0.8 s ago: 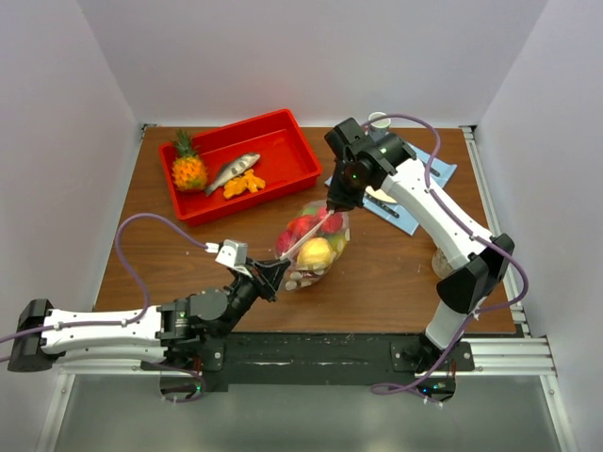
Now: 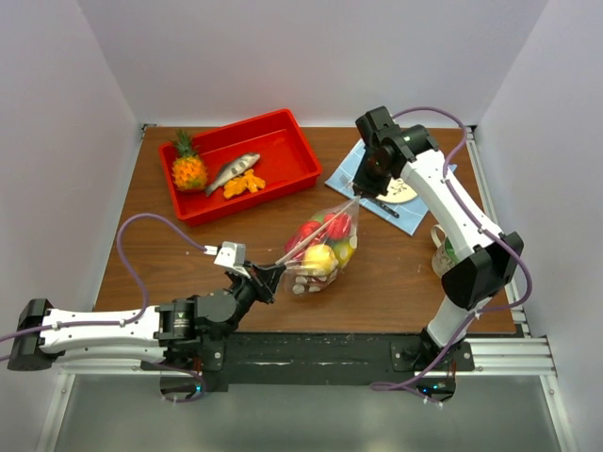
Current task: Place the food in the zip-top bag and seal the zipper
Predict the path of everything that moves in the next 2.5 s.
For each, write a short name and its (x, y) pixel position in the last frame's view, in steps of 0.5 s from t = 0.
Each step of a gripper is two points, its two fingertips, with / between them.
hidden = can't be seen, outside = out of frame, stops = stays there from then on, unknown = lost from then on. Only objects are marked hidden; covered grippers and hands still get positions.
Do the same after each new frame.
clear polka-dot zip-top bag of fruit: (320, 248) (322, 245) (342, 235) (343, 231) (335, 233) (335, 233)
robot's left gripper: (283, 264)/(283, 264) (282, 263)/(282, 263) (281, 264)/(281, 264) (267, 241)/(289, 241) (269, 236)/(301, 240) (269, 248)/(301, 255)
robot's right gripper: (360, 193)/(362, 194) (365, 194)/(367, 195) (396, 174)/(398, 176) (327, 182)/(341, 187) (331, 170)/(364, 179) (369, 220)/(402, 226)

